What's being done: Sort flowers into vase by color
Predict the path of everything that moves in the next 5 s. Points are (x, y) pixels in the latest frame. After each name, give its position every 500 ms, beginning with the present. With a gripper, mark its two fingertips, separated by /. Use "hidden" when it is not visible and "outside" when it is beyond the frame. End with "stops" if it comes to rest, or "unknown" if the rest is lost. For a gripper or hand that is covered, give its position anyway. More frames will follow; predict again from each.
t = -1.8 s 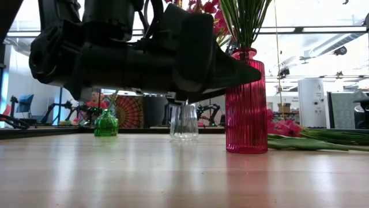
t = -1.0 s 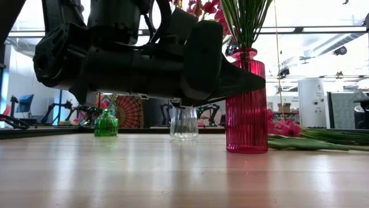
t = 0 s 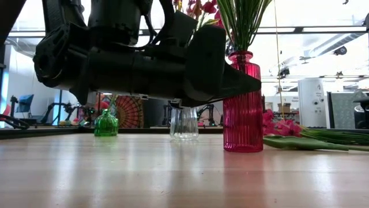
grassy flower bunch: (242, 30) (241, 30) (238, 31) (237, 32) (236, 32) (236, 32) (235, 32) (234, 32) (233, 32) stops
purple flower bunch: hidden hidden hidden (307, 9) (269, 11) (244, 12) (236, 12) (237, 12) (237, 14) (235, 16) (234, 19)
robot's left gripper: (238, 88)/(255, 83) (237, 89)/(253, 84) (234, 90)/(250, 86) (232, 92)/(249, 88) (232, 93)/(249, 88) (233, 93)/(249, 89) stops

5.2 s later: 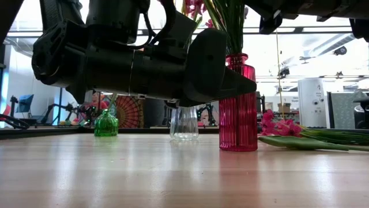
robot's right gripper: outside outside outside/(232, 1) outside/(245, 1) outside outside outside outside outside outside outside

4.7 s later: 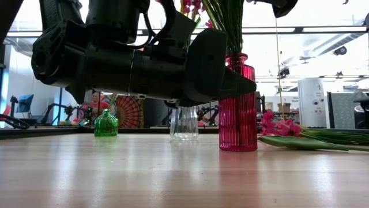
robot's right gripper: outside outside outside outside outside/(233, 1) outside/(231, 1) outside (231, 9)/(231, 9) (233, 15)/(233, 15) (234, 10)/(234, 15) outside/(249, 10)

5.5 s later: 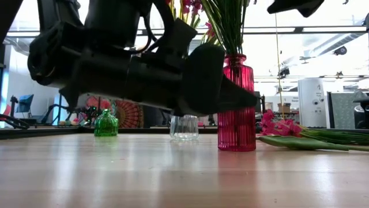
grassy flower bunch: (228, 32) (228, 32) (228, 32) (228, 32) (229, 34) (229, 39) stops
purple flower bunch: (229, 28) (229, 28) (229, 28) (229, 28) (231, 29) (231, 35) stops
peach tulip: (300, 143) (300, 143) (300, 143) (300, 143) (300, 143) (299, 141) (299, 140) (299, 140) (299, 140) (299, 137) (300, 134)
robot's left gripper: (228, 100)/(251, 98) (196, 104)/(212, 112) (187, 123)/(189, 129) (211, 110)/(211, 110) (238, 116)/(238, 116) (241, 115)/(241, 115) (249, 98)/(249, 98) (222, 88)/(222, 88) (134, 90)/(134, 91) (115, 20)/(115, 20) (120, 16)/(120, 16)
robot's right gripper: outside/(267, 9) (279, 3)/(275, 14) (282, 9)/(278, 19) (340, 43)/(334, 53) (339, 44)/(334, 52) (335, 44)/(330, 51) (339, 65)/(335, 71) (345, 104)/(341, 110) (345, 135)/(340, 135) (346, 150)/(343, 147) (341, 145)/(341, 145)

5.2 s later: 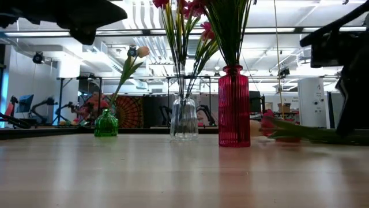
peach tulip: (300, 132) (293, 75) (291, 24) hidden hidden hidden hidden hidden hidden hidden (111, 23)
robot's left gripper: (124, 13)/(124, 13) (127, 17)/(125, 11) outside outside outside outside outside outside outside outside outside
robot's right gripper: (340, 131)/(340, 131) (318, 75)/(318, 75) (285, 12)/(285, 12) outside outside outside outside outside outside outside outside

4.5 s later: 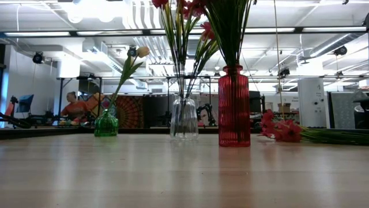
peach tulip: hidden (111, 23) (110, 33) (111, 37) (112, 42) (113, 46) (112, 46) (111, 44) (104, 43) (106, 49) (108, 49)
robot's left gripper: outside outside (127, 15)/(127, 15) (120, 28)/(120, 28) (118, 41)/(118, 41) (119, 44)/(119, 44) (118, 47)/(118, 47) (118, 43)/(118, 43) (109, 41)/(109, 41) (111, 47)/(111, 47) (113, 46)/(113, 46)

